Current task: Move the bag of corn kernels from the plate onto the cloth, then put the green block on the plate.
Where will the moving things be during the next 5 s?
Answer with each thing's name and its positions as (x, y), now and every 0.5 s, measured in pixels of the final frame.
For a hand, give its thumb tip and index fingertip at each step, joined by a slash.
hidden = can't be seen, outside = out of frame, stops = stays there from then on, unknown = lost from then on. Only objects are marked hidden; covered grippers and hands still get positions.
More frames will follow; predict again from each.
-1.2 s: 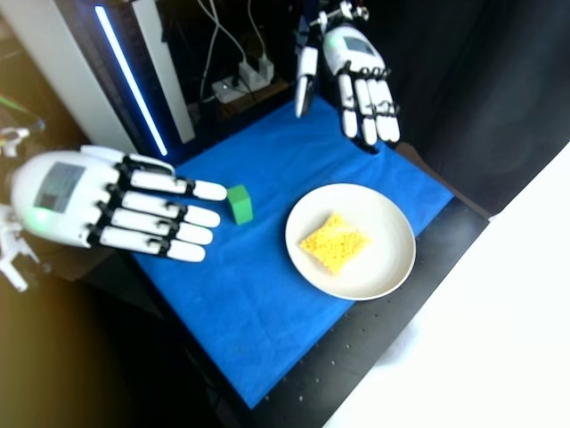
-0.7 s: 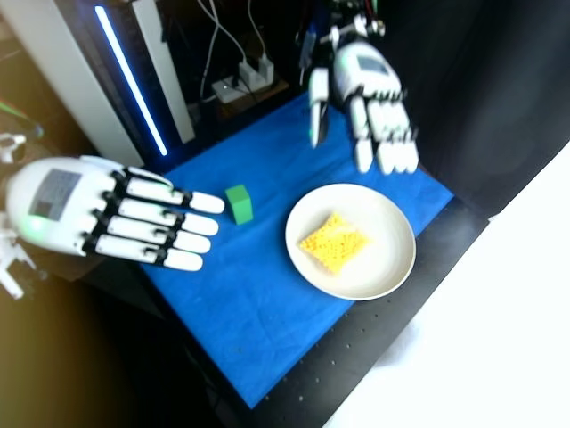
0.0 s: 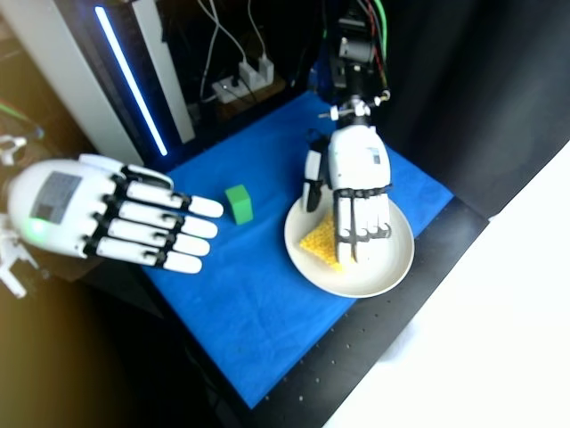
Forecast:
bag of yellow corn kernels: (333, 241) (329, 196) (321, 158) (294, 153) (268, 147) (268, 147) (268, 147) hidden (268, 147) stops
green block: (239, 204) (239, 204) (239, 204) (239, 204) (239, 204) hidden hidden hidden hidden hidden (334, 225)
left white robot hand: (171, 184)/(222, 210) (171, 182)/(221, 210) (171, 181)/(222, 210) (173, 184)/(225, 211) (175, 187)/(228, 211) (200, 191)/(242, 203) (224, 196)/(256, 194) (285, 165)/(319, 158) (322, 196)/(359, 185) (315, 188)/(363, 176) (301, 165)/(362, 150)
right white robot hand: (308, 210)/(345, 261) (318, 171)/(343, 206) (320, 138)/(338, 161) (291, 125)/(324, 155) (261, 112)/(310, 150) (286, 105)/(342, 132) (311, 97)/(374, 115) (308, 101)/(368, 120) (313, 104)/(372, 121) stops

